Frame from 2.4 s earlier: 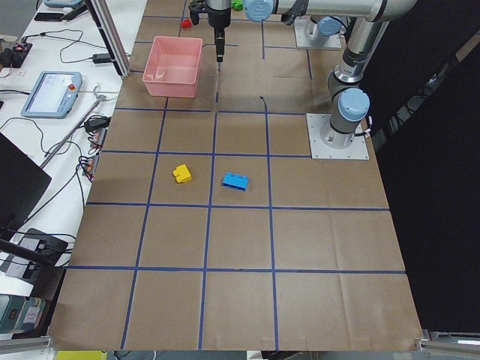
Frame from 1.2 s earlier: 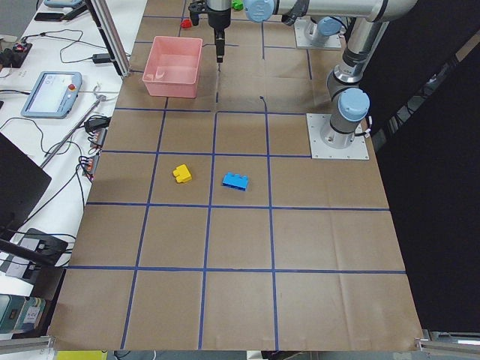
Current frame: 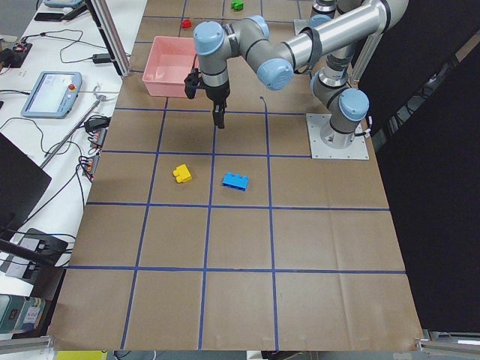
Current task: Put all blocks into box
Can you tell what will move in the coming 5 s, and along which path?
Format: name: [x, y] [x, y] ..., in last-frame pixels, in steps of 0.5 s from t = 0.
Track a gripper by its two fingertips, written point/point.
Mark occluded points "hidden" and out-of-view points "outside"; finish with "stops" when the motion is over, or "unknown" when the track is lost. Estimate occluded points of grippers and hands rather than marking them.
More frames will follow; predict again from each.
blue block: [235, 182] [235, 182] [235, 182] [235, 182] [235, 182] [230, 176] [211, 149] [194, 119] [177, 87] [169, 71] hidden
robot's left gripper: [222, 129]/[224, 110] [218, 166]/[227, 147] [227, 185]/[234, 167] [231, 190]/[237, 173] [232, 188]/[236, 176] [230, 187]/[234, 175] [210, 162]/[216, 149] [183, 114]/[186, 103] [169, 83]/[170, 74] [169, 78]/[169, 69] [168, 81]/[170, 67]
robot's right gripper: outside outside outside outside [244, 1]/outside [245, 6]/[237, 1] [244, 8]/[237, 4] [242, 9]/[235, 5] [242, 10]/[235, 6] [239, 5]/[232, 2] outside

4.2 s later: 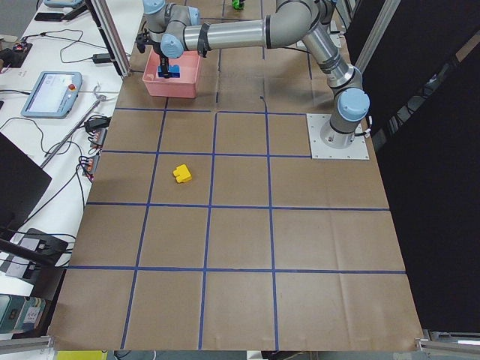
yellow block: [181, 174] [181, 174] [181, 174] [181, 174] [181, 174] [182, 174] [183, 174] [185, 174] [184, 173] [182, 167] [182, 143]
green block: [237, 3] hidden hidden hidden [186, 32] [185, 39] [184, 50] [182, 61] [181, 66] stops
robot's left gripper: [167, 78]/[168, 69] [169, 78]/[170, 66] [169, 88]/[171, 74] [178, 120]/[186, 104] [179, 154]/[195, 140] [170, 169]/[189, 159] [172, 178]/[191, 168] [178, 180]/[194, 171] [181, 178]/[188, 174] [180, 174]/[185, 172] [181, 153]/[185, 150]
robot's right gripper: [241, 9]/[235, 6] outside outside outside [189, 26]/[189, 19] [184, 54]/[186, 46] [181, 57]/[185, 48] [182, 42]/[186, 33] [181, 20]/[182, 11] [183, 11]/[179, 3] [182, 20]/[175, 13]

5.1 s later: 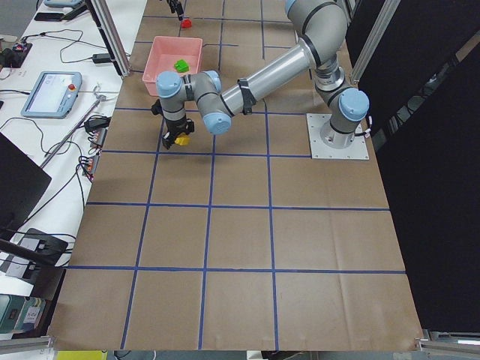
yellow block: [181, 139] [176, 103] [174, 75] [180, 68] [184, 72] [189, 75] stops
red block: [186, 23] hidden hidden hidden hidden hidden hidden hidden hidden [184, 58] [184, 58]
robot's left gripper: [180, 146]/[184, 144] [171, 111]/[174, 108] [172, 82]/[173, 79] [176, 76]/[178, 70] [174, 74]/[178, 61] [180, 75]/[182, 61] [189, 72]/[190, 57] [194, 62]/[196, 47] [197, 57]/[199, 42] [202, 56]/[204, 41] [203, 55]/[205, 40]
robot's right gripper: [182, 22]/[175, 15] [188, 27]/[181, 21] [188, 27]/[184, 23] [188, 27]/[184, 24] [185, 24]/[183, 21] [181, 9]/[179, 6] [181, 12]/[180, 9] [181, 41]/[182, 36] [178, 53]/[179, 47] [177, 42]/[179, 32] [196, 11]/[196, 0]

